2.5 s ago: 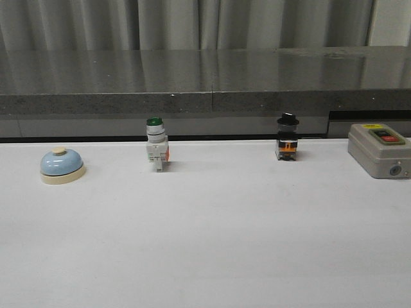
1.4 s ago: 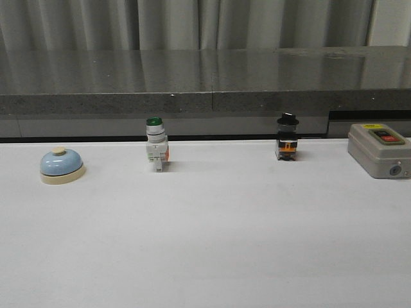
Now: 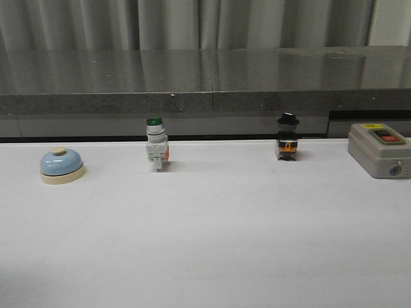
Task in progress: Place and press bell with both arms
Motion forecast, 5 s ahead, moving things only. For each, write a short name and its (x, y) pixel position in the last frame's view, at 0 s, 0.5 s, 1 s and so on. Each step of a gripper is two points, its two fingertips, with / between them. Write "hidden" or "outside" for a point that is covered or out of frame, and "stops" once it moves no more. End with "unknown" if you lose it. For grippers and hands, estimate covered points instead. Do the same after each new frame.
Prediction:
blue bell with cream base: (62, 166) (62, 166) (62, 166) (62, 166) (62, 166) (62, 166) (62, 166) (57, 149) (102, 150) (159, 156) (206, 164)
robot's left gripper: outside outside outside/(47, 88) (36, 130)/(81, 130) (44, 149)/(86, 151) (48, 169)/(89, 173) (50, 168)/(83, 173) (50, 162)/(76, 165) (35, 96)/(66, 100) (139, 100)/(169, 106) (201, 170)/(231, 183)

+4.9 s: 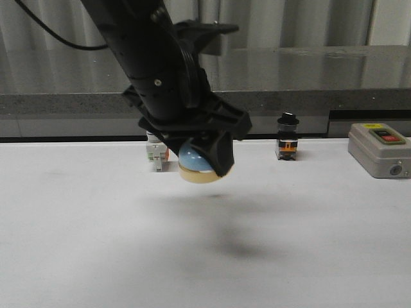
blue bell with cream base: (204, 161) (214, 177) (224, 192) (226, 195) stops
robot's left gripper: (194, 155)/(223, 167) (219, 187)/(248, 202) (218, 192)/(251, 209) (215, 180)/(253, 198) (211, 120)/(251, 132) (147, 88)/(190, 96) outside outside stops

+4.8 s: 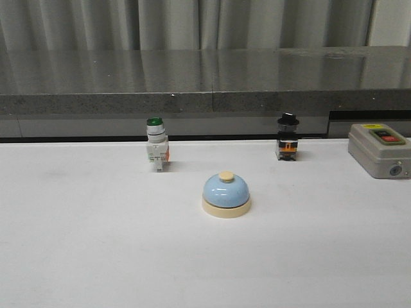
robot's right gripper: outside outside outside outside outside outside outside outside outside outside (285, 137)/(285, 137)

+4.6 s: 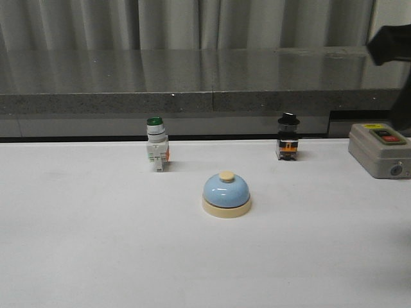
robot's right gripper: (407, 125)/(407, 125) (268, 140)/(268, 140) (234, 144)/(234, 144) (227, 153)/(227, 153) (227, 173)/(227, 173) (232, 116)/(232, 116) (379, 48)/(379, 48) outside stops

